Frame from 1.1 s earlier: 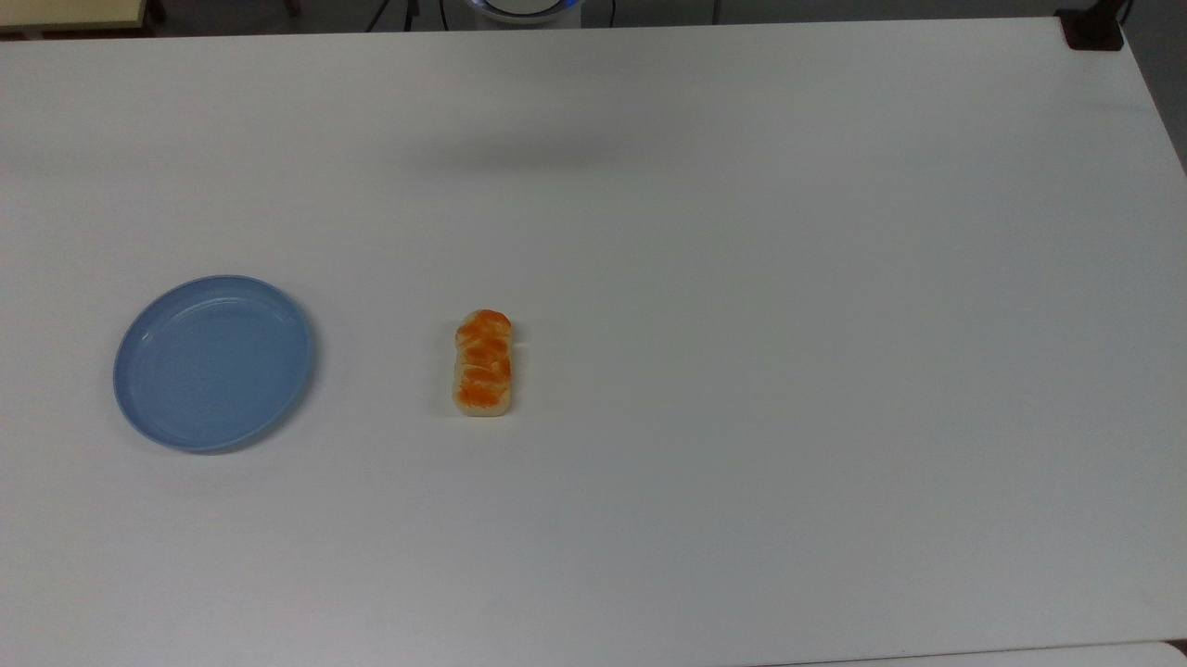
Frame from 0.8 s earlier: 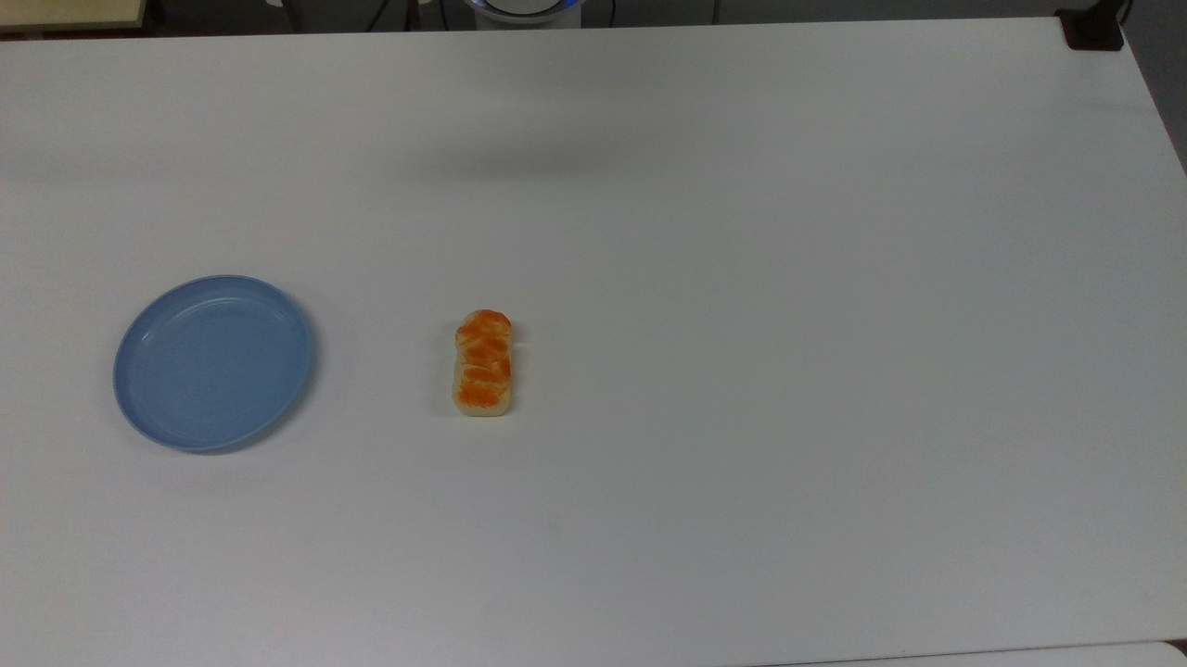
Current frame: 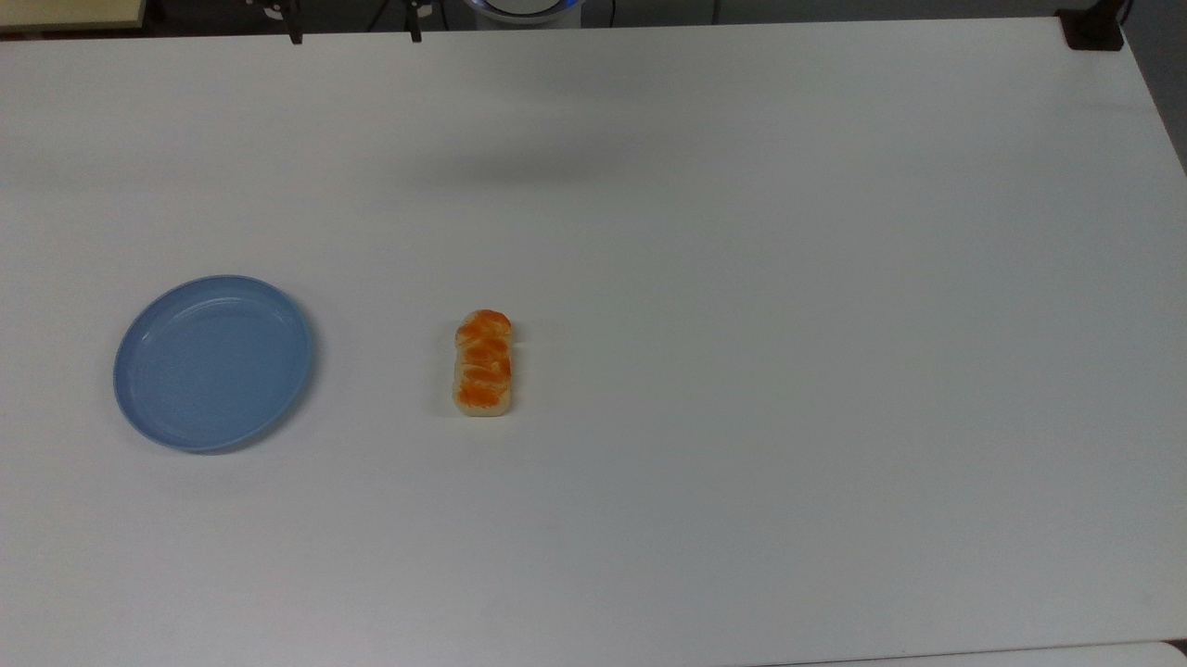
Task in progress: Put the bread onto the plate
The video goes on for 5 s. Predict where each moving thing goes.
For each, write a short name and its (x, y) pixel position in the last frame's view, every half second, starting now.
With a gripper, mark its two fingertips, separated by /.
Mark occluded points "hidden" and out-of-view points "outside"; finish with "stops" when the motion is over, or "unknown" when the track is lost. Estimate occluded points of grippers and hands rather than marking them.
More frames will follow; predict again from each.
golden bread loaf: (484, 363) (484, 363) (484, 363) (484, 363) (482, 363) (465, 364) (408, 356) (228, 322) (213, 351) (221, 363) (221, 363)
gripper: (305, 38)/(413, 37) (372, 127)/(475, 121) (487, 253)/(579, 258) (433, 313)/(518, 328) (430, 343)/(510, 357) (453, 355)/(492, 363) (400, 352)/(421, 355) (222, 317)/(247, 319) (198, 348)/(229, 350) (179, 353)/(251, 355) (181, 319)/(279, 331)

